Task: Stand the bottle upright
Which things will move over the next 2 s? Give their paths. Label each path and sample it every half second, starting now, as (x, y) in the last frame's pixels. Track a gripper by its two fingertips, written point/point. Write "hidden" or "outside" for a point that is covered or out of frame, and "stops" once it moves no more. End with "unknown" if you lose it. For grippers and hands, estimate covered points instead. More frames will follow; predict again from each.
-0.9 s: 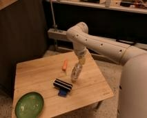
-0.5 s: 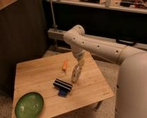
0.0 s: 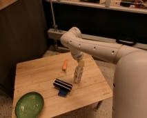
robot's right gripper: (81, 66)/(79, 62) (83, 69)/(77, 59) (83, 70)/(77, 58) (83, 70)/(77, 58) (85, 69)/(80, 55)

